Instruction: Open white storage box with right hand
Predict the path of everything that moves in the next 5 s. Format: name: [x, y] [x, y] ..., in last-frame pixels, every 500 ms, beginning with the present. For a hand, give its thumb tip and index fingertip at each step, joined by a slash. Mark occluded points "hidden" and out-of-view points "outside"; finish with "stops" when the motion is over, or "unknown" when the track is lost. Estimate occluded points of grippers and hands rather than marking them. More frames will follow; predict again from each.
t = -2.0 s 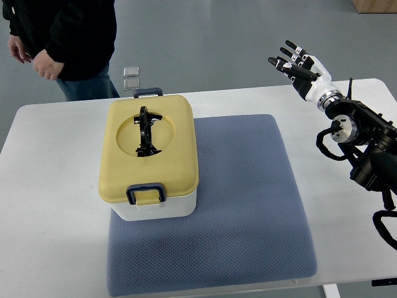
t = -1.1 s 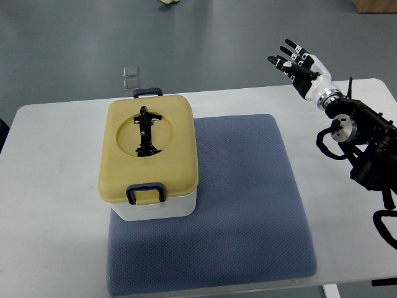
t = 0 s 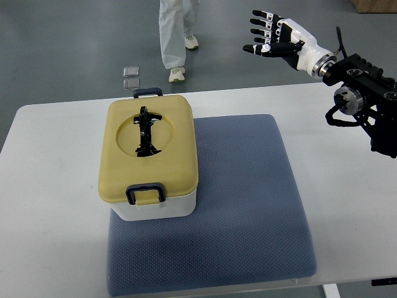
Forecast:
yellow box lid with black handle: [149, 147] [149, 147] [149, 147] [149, 147] [149, 147] [149, 147] [149, 147] [149, 147] [148, 146] [145, 143] [140, 118]
white and black five-fingered robot hand: [243, 48]/[253, 12] [216, 57]/[193, 9] [188, 82]/[136, 44] [174, 104]/[115, 84] [168, 116]/[115, 111] [163, 127]/[118, 134] [161, 131]/[131, 138] [155, 133]/[139, 139] [149, 130]/[136, 137] [143, 125]/[127, 134] [143, 93]/[124, 99]

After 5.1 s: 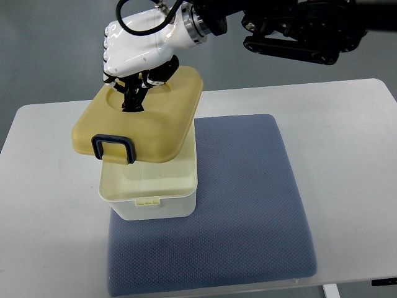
yellow box lid with black handle: [139, 112] [182, 117] [224, 122] [267, 127] [262, 148] [257, 159] stops
white and black five-fingered robot hand: [143, 86]/[123, 91] [191, 92]/[173, 96] [240, 98]/[223, 100] [289, 104]/[273, 105] [283, 129]/[267, 129] [273, 147]/[255, 148] [272, 149]/[233, 134] [270, 76]/[252, 65] [278, 1]/[288, 0] [288, 31]/[300, 19] [293, 57]/[306, 36]

